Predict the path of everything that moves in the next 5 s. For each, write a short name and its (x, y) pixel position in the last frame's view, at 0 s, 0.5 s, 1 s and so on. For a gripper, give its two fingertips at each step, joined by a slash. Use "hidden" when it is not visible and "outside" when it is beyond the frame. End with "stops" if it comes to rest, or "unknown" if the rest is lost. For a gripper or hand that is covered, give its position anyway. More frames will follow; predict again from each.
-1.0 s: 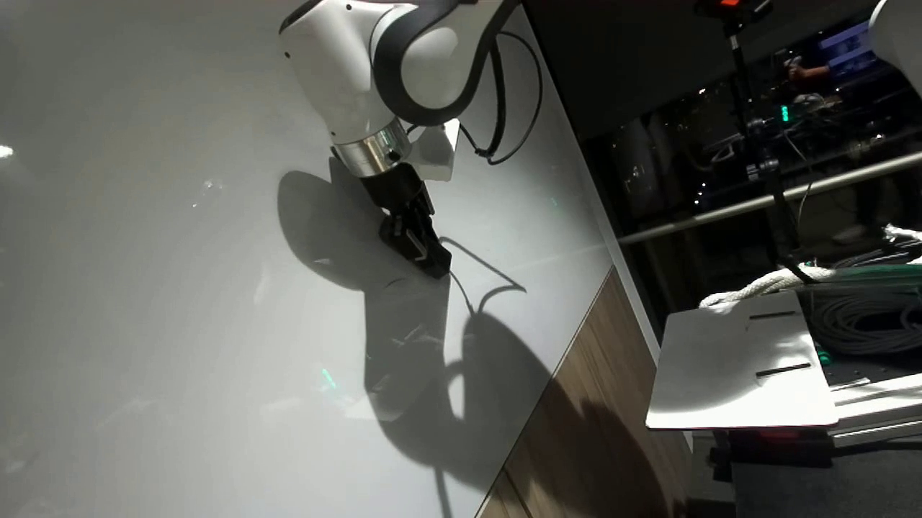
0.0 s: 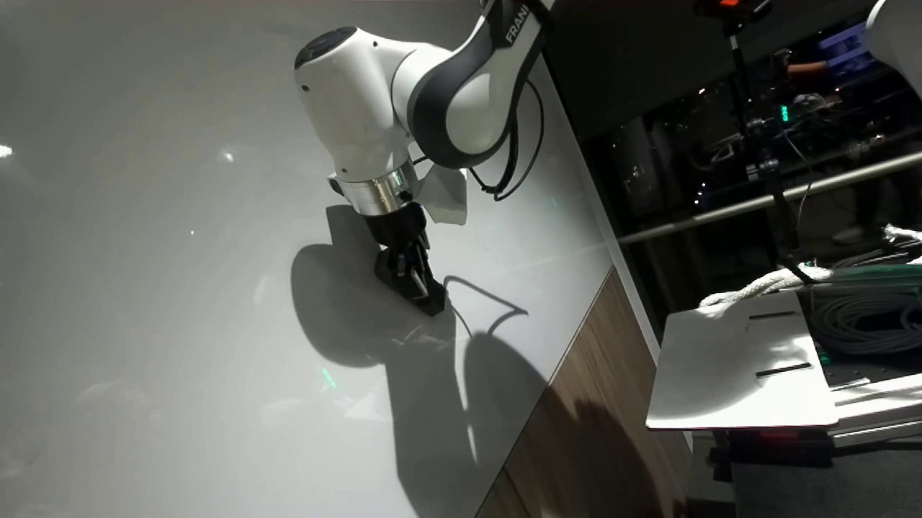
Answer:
black whiteboard eraser: (411, 282) (385, 282) (351, 334) (408, 371) (513, 357) (599, 327) (657, 332) (686, 338) (681, 342) (676, 347) (674, 350)
gripper: (424, 279)/(423, 302) (402, 276)/(400, 300) (372, 328)/(369, 357) (421, 374)/(422, 405) (525, 341)/(531, 365) (629, 318)/(637, 335) (695, 323)/(705, 340) (695, 323)/(703, 340) (694, 325)/(700, 341) (686, 327)/(693, 348) (679, 325)/(687, 353)

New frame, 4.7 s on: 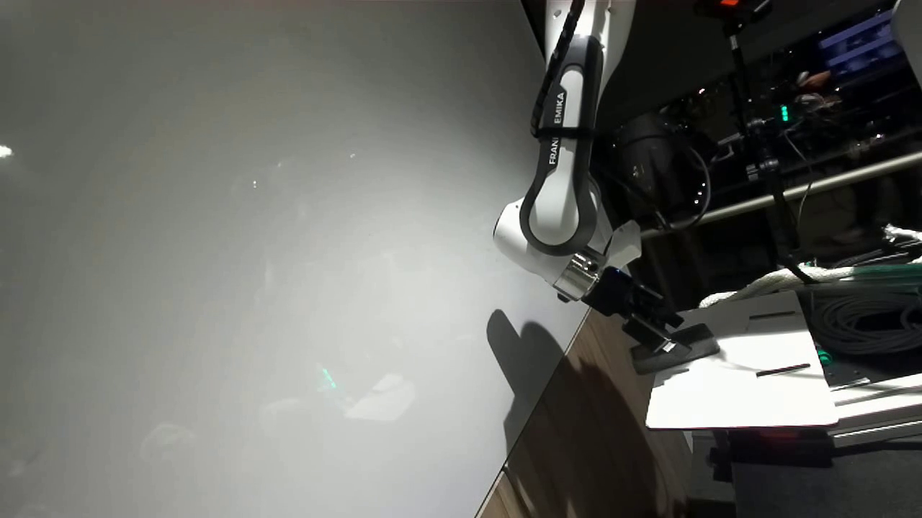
gripper: (680, 325)/(688, 352) (679, 325)/(687, 354) (689, 330)/(700, 359) (690, 338)/(703, 369) (677, 321)/(690, 356) (653, 314)/(671, 352) (639, 302)/(659, 340) (637, 293)/(657, 329) stops

